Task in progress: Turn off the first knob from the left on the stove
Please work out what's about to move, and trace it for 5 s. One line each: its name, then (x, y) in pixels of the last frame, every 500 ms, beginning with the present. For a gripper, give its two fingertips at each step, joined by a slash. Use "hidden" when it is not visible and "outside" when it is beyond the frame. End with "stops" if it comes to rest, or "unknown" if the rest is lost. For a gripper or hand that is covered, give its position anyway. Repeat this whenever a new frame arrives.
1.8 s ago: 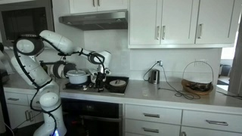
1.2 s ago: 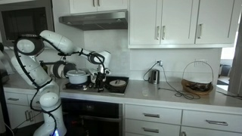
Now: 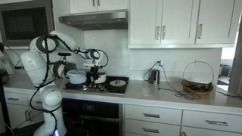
gripper: (93, 84)/(87, 82) (90, 82)/(84, 81) (89, 81)/(82, 80) (88, 80)/(81, 79) (89, 81)/(82, 80) (89, 81)/(82, 80) (88, 82)/(81, 81) (79, 83)/(74, 81) (68, 82)/(65, 81) (62, 83)/(63, 82) (66, 83)/(69, 82)

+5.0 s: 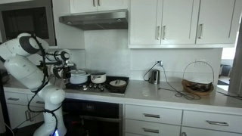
gripper: (66, 83)/(69, 82) (74, 84)/(77, 82) (81, 84)/(83, 82) (84, 85)/(85, 83) (84, 86)/(85, 84) (84, 86)/(85, 84) (84, 87)/(85, 85) stops

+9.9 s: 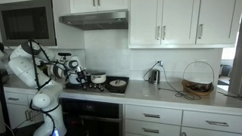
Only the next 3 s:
gripper: (83, 85)/(87, 84) (82, 85)/(87, 84) (83, 81)/(89, 79) (82, 76)/(88, 74) (81, 71)/(88, 68) stops

